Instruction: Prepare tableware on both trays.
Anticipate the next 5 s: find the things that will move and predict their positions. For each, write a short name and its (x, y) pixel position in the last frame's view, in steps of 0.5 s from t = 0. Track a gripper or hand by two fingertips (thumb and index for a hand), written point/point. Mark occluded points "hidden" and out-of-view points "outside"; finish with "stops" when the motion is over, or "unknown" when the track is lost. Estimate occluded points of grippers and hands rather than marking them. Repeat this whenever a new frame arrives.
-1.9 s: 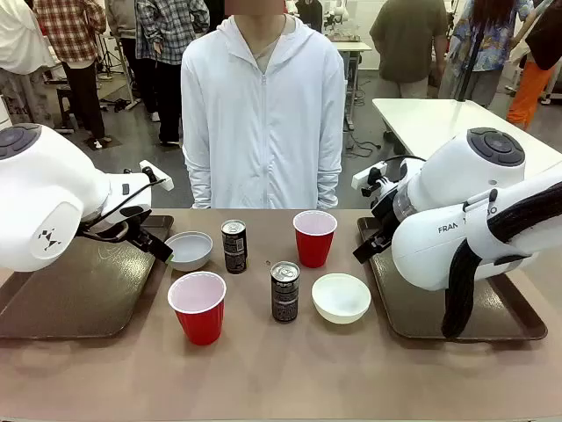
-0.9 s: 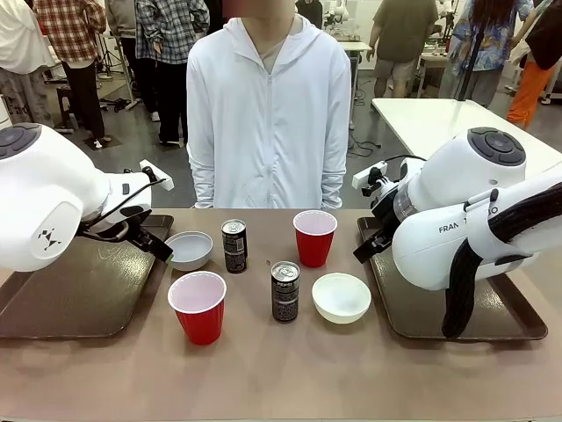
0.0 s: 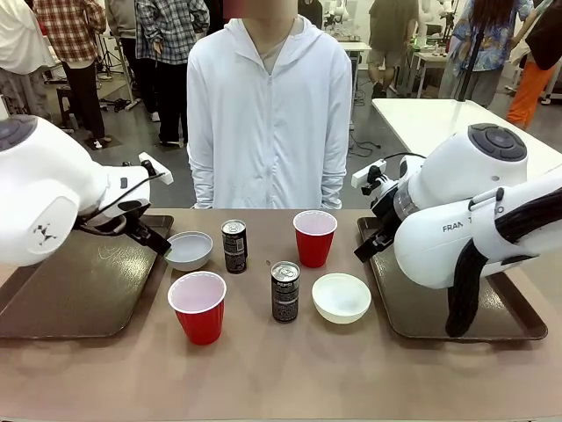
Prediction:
hand on the left: outside outside outside outside outside outside outside outside (213, 206)/(204, 212) (234, 214)/(214, 228) (252, 229)/(228, 247)
robot's left gripper: (168, 254)/(139, 234) (125, 258)/(99, 230) (87, 264)/(59, 233) (78, 258)/(51, 236) outside outside (9, 191)/outside (6, 202)/outside stops
robot's right gripper: (388, 237)/(359, 257) (432, 253)/(404, 279) (467, 262)/(438, 290) (458, 267)/(432, 278) (550, 274)/(526, 258) outside outside outside outside stops

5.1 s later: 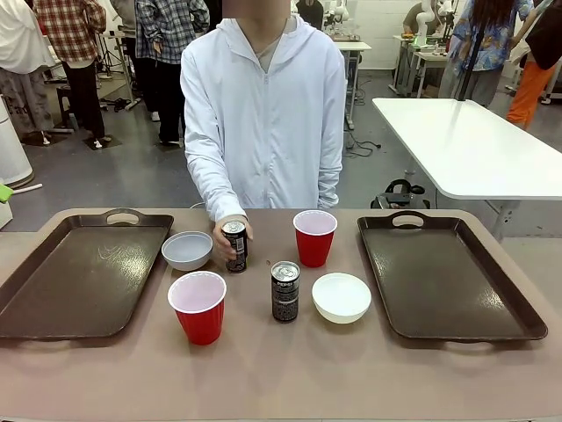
black soda can with lime mark: (234, 246) (237, 233) (246, 140) (255, 90) (220, 128) (149, 191) (93, 222) (70, 235) stops
hand on the left: (252, 237)/(234, 254) (254, 226)/(238, 240) (266, 143)/(257, 153) (272, 91)/(268, 104) (238, 125)/(228, 137) (165, 179)/(147, 192) (107, 221)/(81, 231) (124, 212)/(111, 216) outside outside outside
robot's right gripper: outside outside (512, 251)/(462, 237) (442, 231)/(394, 225) (418, 250)/(374, 243) (422, 246)/(378, 239) (406, 272)/(361, 270) (391, 292)/(351, 297) (365, 288)/(344, 289) (358, 291)/(353, 291) (356, 290)/(355, 290)

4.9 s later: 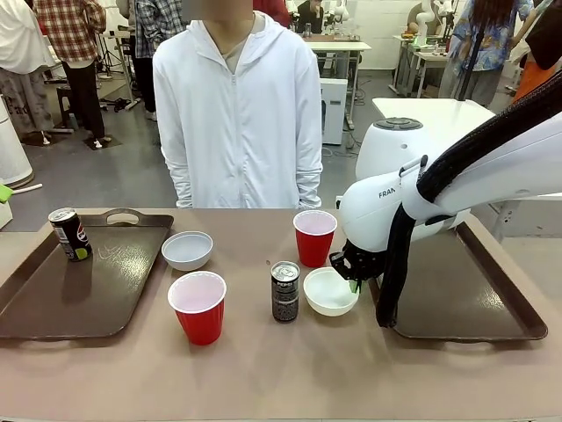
red plastic cup: (314, 237) (314, 237) (314, 237) (314, 237) (326, 230) (361, 226) (418, 233) (441, 236) stops
white bowl: (331, 291) (350, 288) (395, 267) (440, 246) (461, 236) (470, 246) (486, 274) (483, 280) (450, 267) (443, 273) (443, 282)
hand on the right: outside outside outside (299, 234)/(332, 243) (310, 228)/(344, 235) (341, 226)/(380, 230) (392, 237)/(437, 237) (416, 191)/(429, 194) outside outside outside
robot's right gripper: (356, 290)/(354, 290) (376, 281)/(374, 281) (386, 238)/(384, 238) (457, 232)/(455, 233) (494, 225)/(493, 225) (488, 240)/(487, 240) (511, 262)/(509, 263) (502, 262)/(501, 263) (471, 258)/(470, 258) (462, 268)/(461, 268) (466, 275)/(458, 276)

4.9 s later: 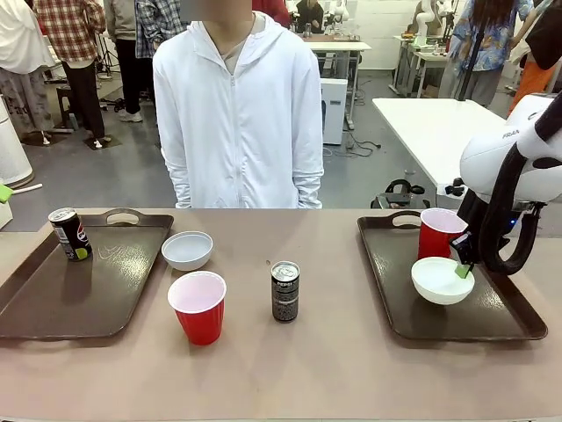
red plastic cup: (198, 307) (198, 307) (198, 307) (198, 307) (198, 307) (198, 307) (198, 307) (197, 307) (194, 307) (198, 274) (212, 189)
hand on the left: outside outside outside outside outside (211, 198)/(204, 204) (214, 214)/(185, 230) (220, 265)/(161, 290) (219, 286)/(167, 310) (218, 267)/(182, 288) (217, 189)/(210, 204)
robot's left gripper: (8, 199)/outside (8, 199)/outside (8, 199)/outside (8, 199)/outside (8, 199)/outside (8, 199)/outside (8, 198)/outside (40, 182)/outside (89, 185)/(41, 179) (96, 184)/(50, 179) (99, 190)/(53, 184)
robot's right gripper: (465, 275)/(459, 276) (474, 272)/(452, 275) (486, 251)/(452, 257) (504, 217)/(463, 222) (502, 219)/(462, 224) (502, 218)/(462, 224) (502, 218)/(462, 223) (516, 211)/(483, 195) outside outside outside

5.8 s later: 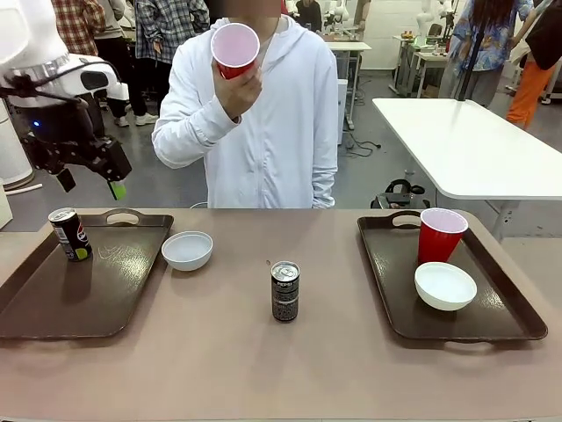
red plastic cup: (235, 54) (231, 80) (188, 150) (131, 208) (123, 217) (116, 227) stops
hand on the left: (214, 64)/(256, 69) (210, 88)/(244, 93) (182, 147)/(182, 159) (149, 192)/(117, 213) outside outside outside outside outside outside outside
robot's left gripper: (122, 198)/(76, 191) (148, 229)/(107, 224) (143, 245)/(103, 238) (75, 279)/(29, 262) (96, 267)/(51, 254) (155, 242)/(114, 236) (173, 226)/(133, 223) (175, 229)/(136, 227) (186, 244)/(149, 241) (188, 248)/(158, 245) (184, 250)/(166, 248)

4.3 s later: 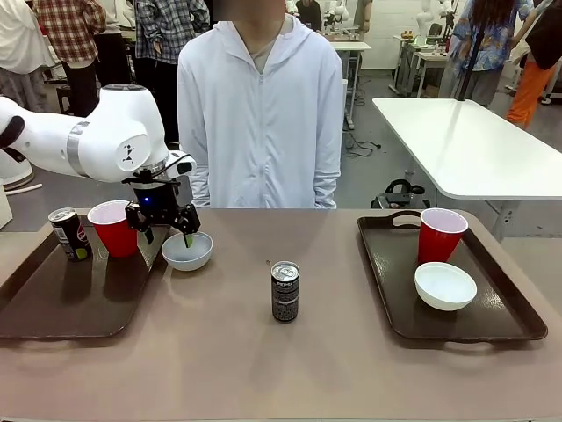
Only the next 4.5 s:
black soda can: (284, 292) (284, 292) (284, 292) (281, 274) (263, 184) (256, 110) (271, 99) (341, 170) (392, 231) (395, 237)
light grey bowl: (187, 251) (187, 251) (191, 251) (190, 251) (170, 250) (137, 247) (99, 245) (84, 245) (74, 255) (64, 273)
hand on the right: outside (294, 188)/(297, 200) (281, 256)/(305, 273) (274, 261)/(289, 281) (270, 177)/(257, 194) (270, 109)/(241, 116) (283, 100)/(256, 103) (336, 168)/(343, 170) (380, 231)/(405, 226) (371, 208)/(387, 209)
robot's left gripper: (189, 246)/(154, 243) (185, 250)/(164, 248) (179, 251)/(172, 250) (175, 249)/(173, 249) (153, 247)/(151, 247) (115, 238)/(113, 237) (68, 238)/(66, 238) (60, 241)/(58, 241) (54, 246)/(52, 245) (40, 267)/(39, 267)

